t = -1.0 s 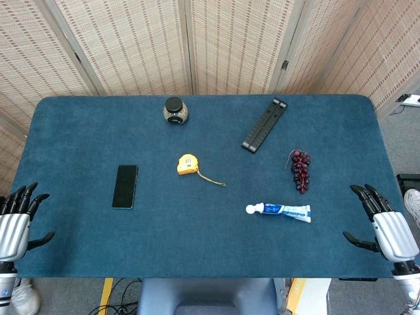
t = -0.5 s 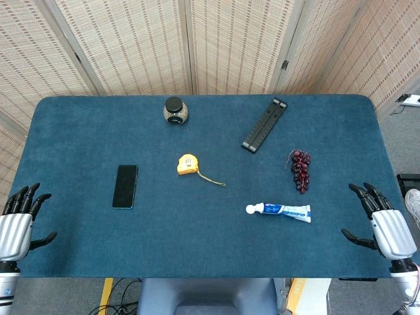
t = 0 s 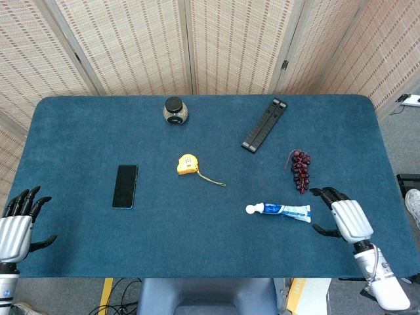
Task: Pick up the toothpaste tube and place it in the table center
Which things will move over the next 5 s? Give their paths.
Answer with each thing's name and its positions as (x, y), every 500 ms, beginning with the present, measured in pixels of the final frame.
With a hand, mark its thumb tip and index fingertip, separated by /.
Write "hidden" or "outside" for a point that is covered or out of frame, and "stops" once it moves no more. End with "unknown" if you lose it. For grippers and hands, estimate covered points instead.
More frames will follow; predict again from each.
blue and white toothpaste tube: (281, 211) (281, 211) (280, 210) (277, 209) (264, 205) (222, 202) (192, 200) (182, 201) (181, 203) (182, 207) (181, 207)
left robot hand: (57, 236)/(52, 198) (52, 238)/(47, 201) (52, 239)/(46, 201) (51, 238)/(45, 201) (54, 220)/(39, 175) (85, 203)/(77, 154) (121, 203)/(119, 154) (143, 205)/(142, 154) (152, 206)/(150, 154) (152, 204)/(150, 152) (148, 202)/(147, 149)
right robot hand: (312, 225)/(310, 190) (289, 222)/(283, 196) (282, 218)/(277, 200) (276, 214)/(274, 200) (264, 209)/(262, 197) (224, 207)/(220, 194) (195, 206)/(191, 192) (185, 207)/(182, 193) (184, 209)/(180, 195) (183, 212)/(179, 198) (181, 211)/(178, 197)

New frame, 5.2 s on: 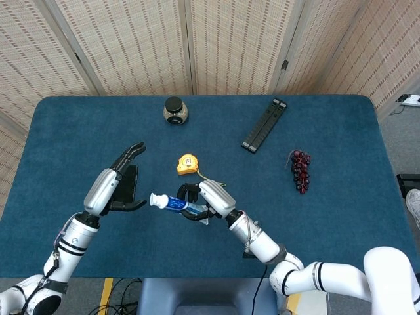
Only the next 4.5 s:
blue and white toothpaste tube: (180, 206) (171, 209) (165, 211) (165, 211) (169, 212) (183, 212) (219, 209) (230, 203) stops
left robot hand: (146, 201)/(146, 148) (148, 199)/(158, 151) (162, 207)/(172, 159) (169, 213)/(178, 166) (168, 212)/(176, 167) (153, 201)/(158, 157) (136, 194)/(140, 152) (128, 190)/(130, 150) (112, 188)/(107, 146) (80, 191)/(63, 144)
right robot hand: (180, 211)/(178, 196) (169, 213)/(166, 198) (163, 215)/(159, 200) (163, 217)/(159, 201) (166, 219)/(159, 201) (180, 215)/(177, 201) (218, 211)/(212, 198) (234, 205)/(223, 189) (258, 200)/(241, 167) (311, 188)/(305, 161)

